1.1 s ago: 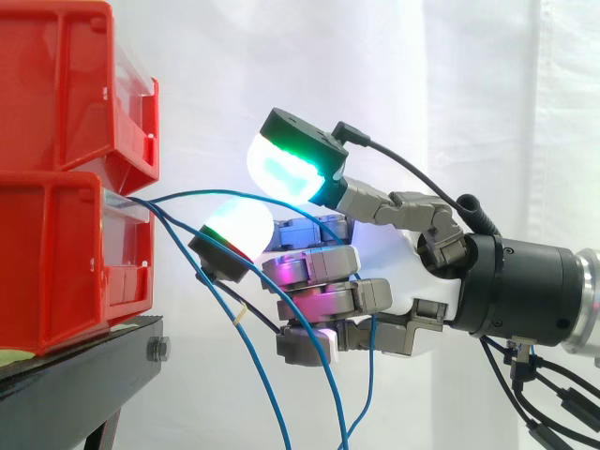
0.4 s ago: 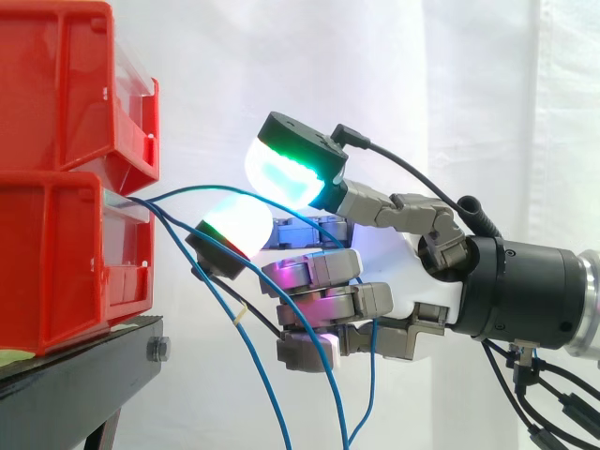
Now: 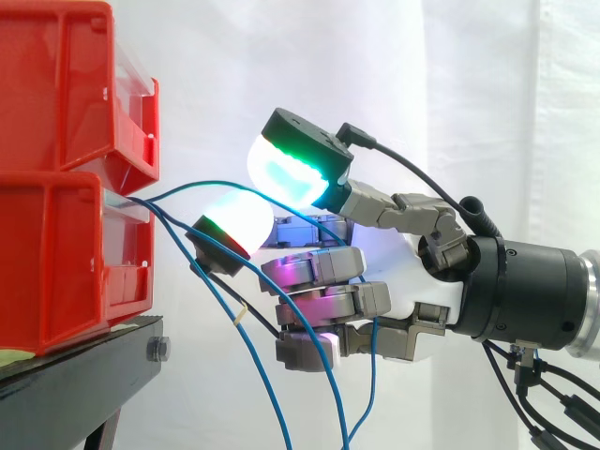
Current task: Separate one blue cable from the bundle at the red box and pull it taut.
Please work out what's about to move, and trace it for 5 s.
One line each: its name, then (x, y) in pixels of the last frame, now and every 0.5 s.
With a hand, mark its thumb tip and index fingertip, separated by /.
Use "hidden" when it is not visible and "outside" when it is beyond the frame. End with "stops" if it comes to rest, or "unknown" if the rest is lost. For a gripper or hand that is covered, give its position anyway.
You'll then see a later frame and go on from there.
single blue cable: (317, 225) (314, 217) (323, 238) (327, 249) (331, 259) (333, 294) (350, 291) (354, 260) stops
blue cable bundle with yellow tie: (261, 309) (262, 307) (262, 308) (236, 317) (209, 325) (171, 328) (139, 325) (131, 324) stops
robot hand with glowing fingertips: (277, 182)/(247, 211) (279, 176)/(256, 193) (283, 194)/(260, 214) (303, 213)/(280, 235) (322, 232)/(300, 257) (381, 298)/(360, 324) (416, 307)/(396, 334) (413, 274)/(391, 297) stops

